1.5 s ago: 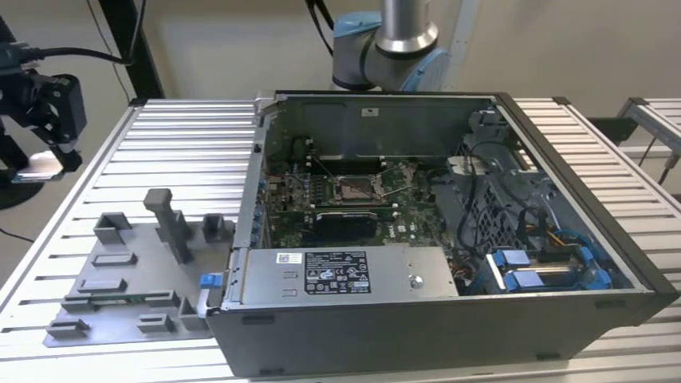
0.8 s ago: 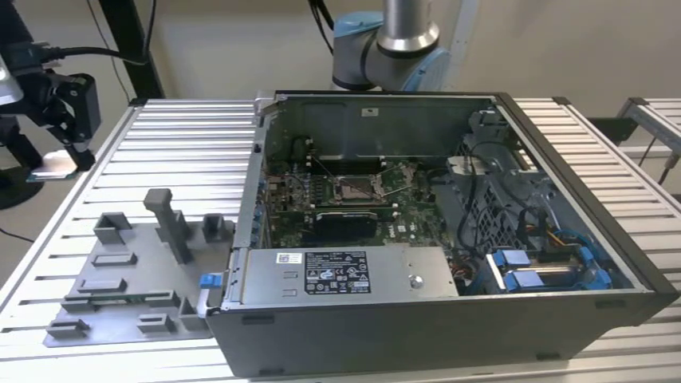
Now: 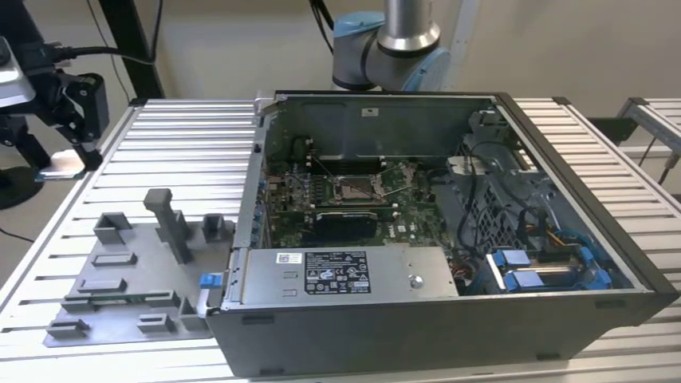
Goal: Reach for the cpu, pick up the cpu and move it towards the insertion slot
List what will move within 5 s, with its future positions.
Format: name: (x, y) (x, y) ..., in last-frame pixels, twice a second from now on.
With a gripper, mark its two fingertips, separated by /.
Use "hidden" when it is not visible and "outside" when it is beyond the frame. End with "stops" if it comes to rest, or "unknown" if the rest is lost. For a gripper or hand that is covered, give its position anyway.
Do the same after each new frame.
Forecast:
square silver CPU: (62, 166) (66, 166) (71, 165) (75, 165) (80, 165) (84, 165) (89, 165) (94, 165) (99, 164) (106, 164) (112, 164)
gripper: (81, 166)/(81, 166) (84, 165)/(84, 165) (89, 165)/(89, 165) (94, 165)/(94, 165) (97, 165)/(97, 165) (101, 165)/(101, 165) (106, 164)/(106, 164) (111, 164)/(111, 164) (117, 164)/(117, 164) (124, 164)/(124, 164) (129, 164)/(129, 164)

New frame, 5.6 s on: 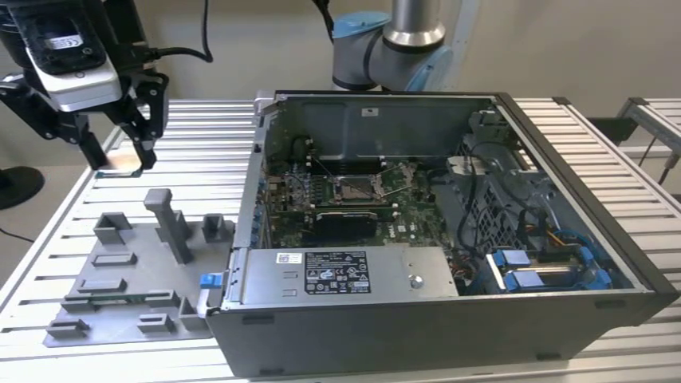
square silver CPU: (119, 163) (125, 163) (129, 163) (134, 163) (139, 163) (144, 162) (149, 162) (154, 162) (159, 162) (164, 162) (170, 162)
gripper: (136, 164)/(136, 164) (141, 164)/(141, 164) (146, 163)/(146, 163) (150, 163)/(150, 163) (154, 163)/(154, 163) (159, 163)/(159, 163) (164, 163)/(164, 163) (170, 163)/(170, 163) (173, 163)/(173, 163) (178, 163)/(178, 163) (184, 162)/(184, 162)

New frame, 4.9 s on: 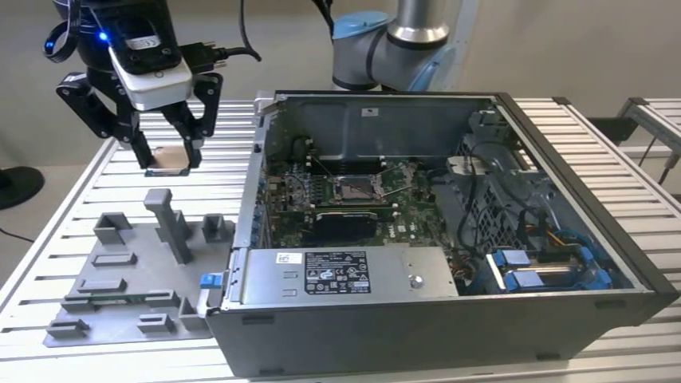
square silver CPU: (168, 162) (175, 161) (182, 161) (193, 160) (205, 160) (218, 160) (231, 159) (251, 158) (271, 157) (287, 157) (301, 156)
gripper: (183, 162)/(183, 162) (189, 162)/(189, 162) (196, 162)/(196, 162) (204, 162)/(204, 162) (211, 162)/(211, 162) (224, 161)/(224, 161) (243, 161)/(243, 161) (261, 160)/(261, 160) (281, 160)/(281, 160) (297, 159)/(297, 159) (310, 159)/(310, 159)

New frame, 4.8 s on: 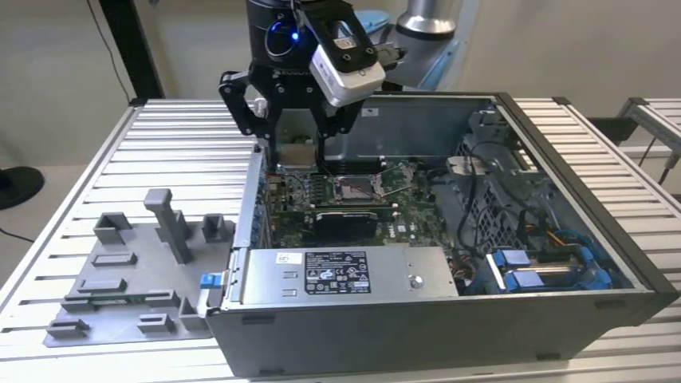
square silver CPU: (297, 156) (308, 156) (320, 156) (332, 155) (343, 155) (355, 155) (366, 154) (376, 154) stops
gripper: (305, 159)/(305, 159) (316, 159)/(316, 159) (327, 159)/(327, 159) (339, 158)/(339, 158) (351, 158)/(351, 158) (362, 158)/(362, 158) (373, 157)/(373, 157) (382, 157)/(382, 157) stops

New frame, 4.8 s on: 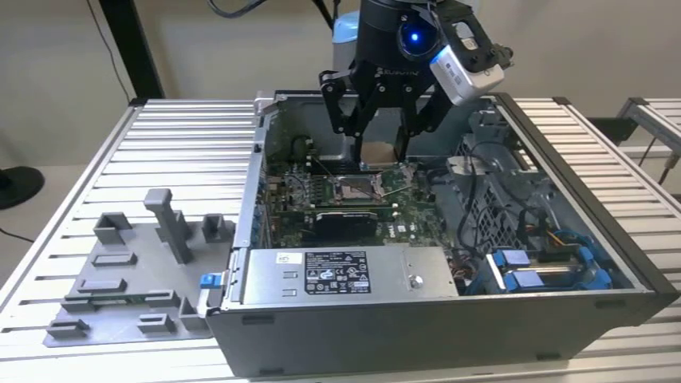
square silver CPU: (379, 154) (377, 150) (376, 146) (374, 142) (373, 137) (371, 132) (370, 126) (368, 120) (368, 114) (370, 110) (373, 106)
gripper: (383, 157)/(383, 157) (382, 155)/(382, 155) (381, 151)/(381, 151) (380, 146)/(380, 146) (378, 140)/(378, 140) (377, 135)/(377, 135) (375, 129)/(375, 129) (373, 123)/(373, 123) (371, 118)/(371, 118) (373, 113)/(373, 113) (377, 109)/(377, 109)

